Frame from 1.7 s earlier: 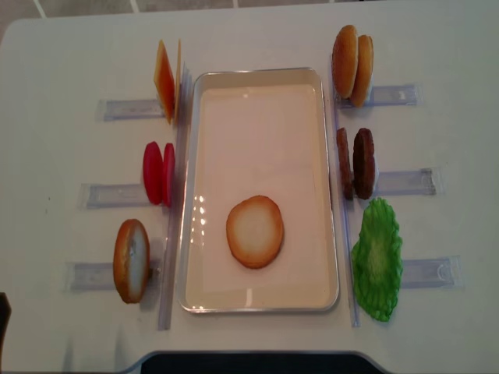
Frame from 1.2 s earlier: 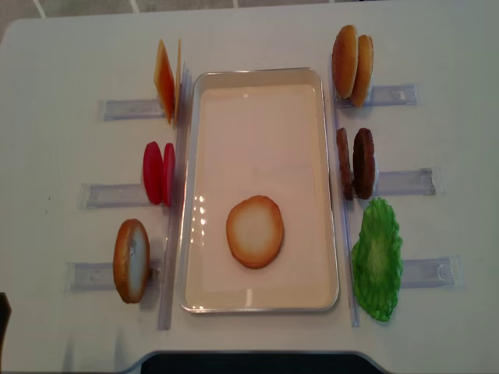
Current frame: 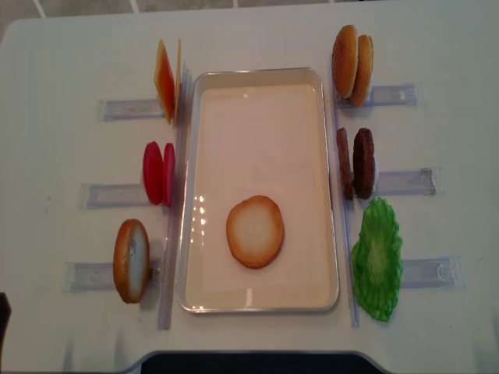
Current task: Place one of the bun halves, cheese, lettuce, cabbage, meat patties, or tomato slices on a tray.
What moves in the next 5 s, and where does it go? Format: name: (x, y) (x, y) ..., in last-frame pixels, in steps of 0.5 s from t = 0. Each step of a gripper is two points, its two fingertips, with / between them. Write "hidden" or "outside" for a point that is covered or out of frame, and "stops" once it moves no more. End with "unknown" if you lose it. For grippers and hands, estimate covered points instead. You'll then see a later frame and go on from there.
green lettuce leaf: (381, 256) (381, 256) (381, 256) (381, 256) (381, 256) (381, 256) (381, 256) (380, 256) (378, 256) (379, 254) (376, 239)
right gripper: outside outside outside (421, 182)/(432, 213) (367, 221)/(386, 244) (362, 221)/(386, 241) (357, 225)/(385, 244) (362, 236)/(383, 251) (375, 242)/(385, 249) (376, 241)/(387, 248) (374, 225)/(384, 232)

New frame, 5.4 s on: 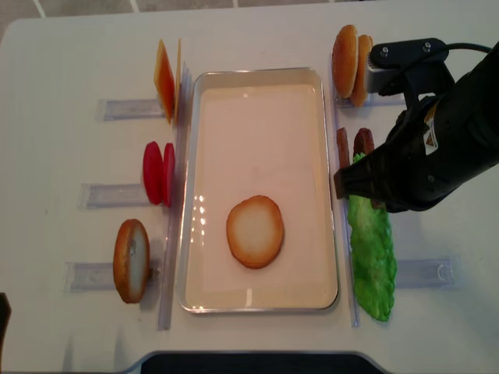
green lettuce leaf: (370, 215) (274, 195) (222, 196) (196, 206) (192, 205) (209, 207) (226, 208) (235, 216) (244, 224) (252, 227) (254, 229)
right gripper: (369, 199)/(377, 205) (282, 187)/(289, 192) (229, 187)/(235, 192) (205, 196)/(211, 201) (200, 195)/(205, 199) (217, 194)/(222, 199) (234, 193)/(239, 198) (242, 200)/(247, 205) (253, 207)/(257, 211) (265, 200)/(270, 204) (271, 175)/(276, 180)

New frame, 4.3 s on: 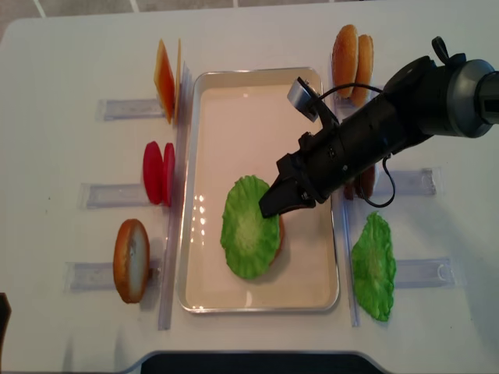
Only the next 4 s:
right gripper: (263, 210)/(267, 215) (269, 186)/(273, 191) (274, 161)/(280, 167) (309, 136)/(316, 142) (405, 132)/(411, 141) (478, 166)/(482, 177) outside outside outside

